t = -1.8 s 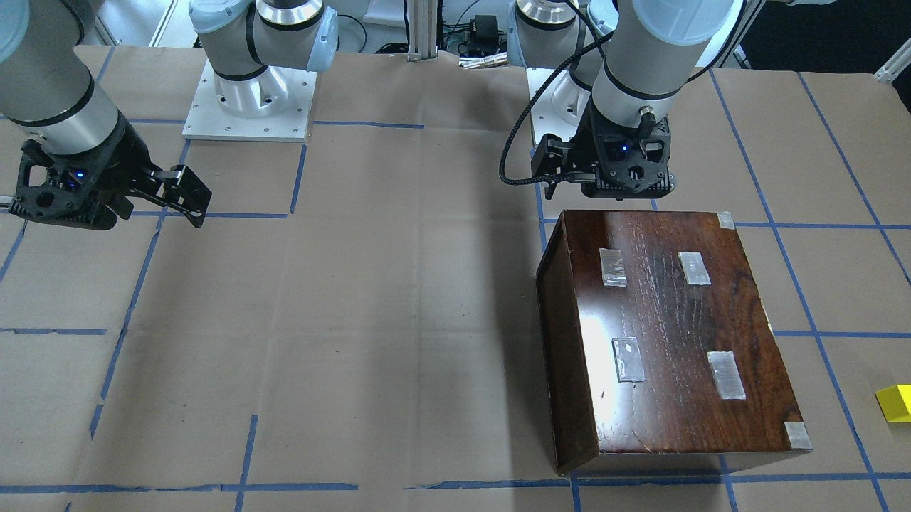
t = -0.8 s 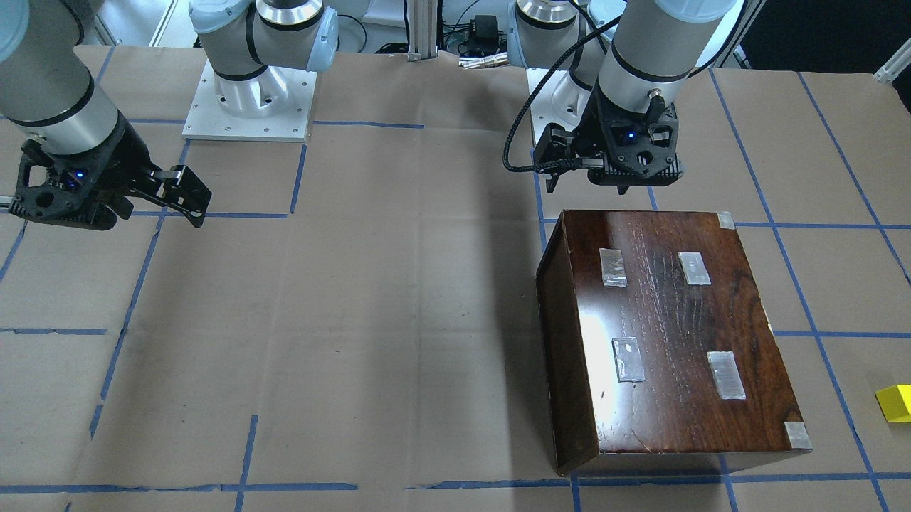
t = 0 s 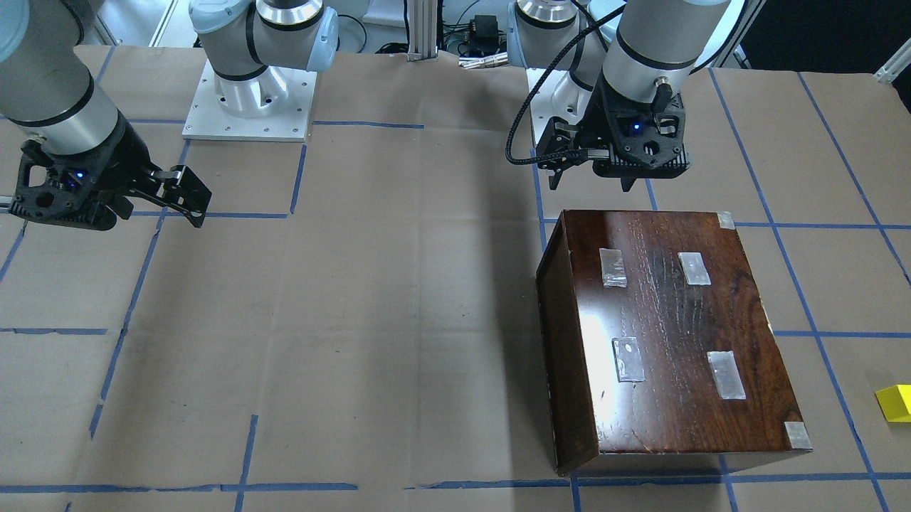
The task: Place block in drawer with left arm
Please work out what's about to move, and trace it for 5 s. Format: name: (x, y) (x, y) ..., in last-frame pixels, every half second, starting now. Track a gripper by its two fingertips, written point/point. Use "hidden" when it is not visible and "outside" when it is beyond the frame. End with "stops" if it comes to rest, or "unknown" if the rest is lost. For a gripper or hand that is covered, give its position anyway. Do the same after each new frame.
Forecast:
robot's left gripper: (623, 187)/(558, 186) (678, 198)/(613, 200) (796, 226)/(737, 227) (860, 285)/(802, 285) (835, 307)/(785, 304) (821, 321)/(775, 316) (809, 333)/(767, 326) (812, 334)/(771, 328) (805, 336)/(765, 330) (798, 338)/(760, 332) (796, 339)/(758, 333)

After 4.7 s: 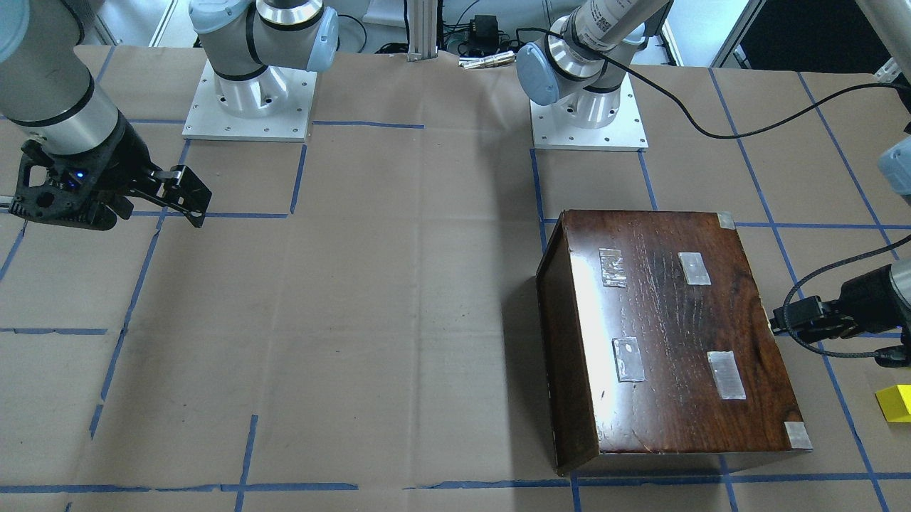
light wooden drawer: hidden hidden (735, 338) (751, 338) (766, 338) (780, 338) (790, 338) (799, 338) (807, 338) stops
robot's left gripper: (796, 339)/(759, 333) (800, 338)/(761, 332) (816, 333)/(773, 328) (833, 328)/(788, 325) (846, 322)/(803, 320) (855, 317)/(813, 316) (860, 314)/(819, 314) (871, 311)/(830, 312) (890, 314)/(847, 314) outside/(890, 315) outside/(910, 351)

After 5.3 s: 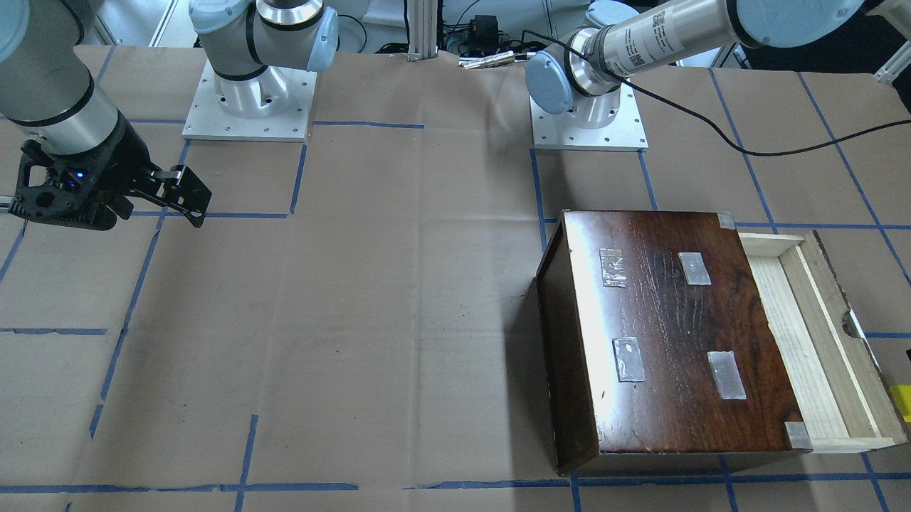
yellow block: (895, 402) (895, 402) (898, 401) (905, 396) (910, 393) hidden hidden (834, 293) (795, 318) (794, 327) (795, 333)
robot's left gripper: outside/(908, 375) outside/(903, 397) outside/(885, 409) outside/(897, 408) outside outside (868, 287)/(834, 286) (822, 312)/(790, 310) (800, 327)/(770, 324) (802, 336)/(771, 333) (798, 340)/(767, 338)

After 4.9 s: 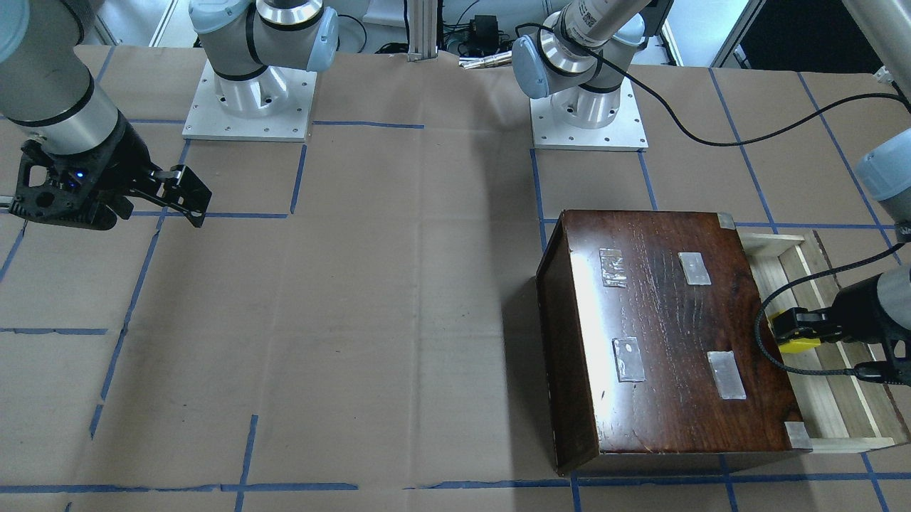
robot's left gripper: (799, 340)/(768, 338) (796, 340)/(765, 338) (808, 337)/(766, 334) (833, 327)/(785, 324) (826, 297)/(761, 293) (678, 265)/(611, 260) (625, 246)/(560, 238) (633, 250)/(568, 243) stops

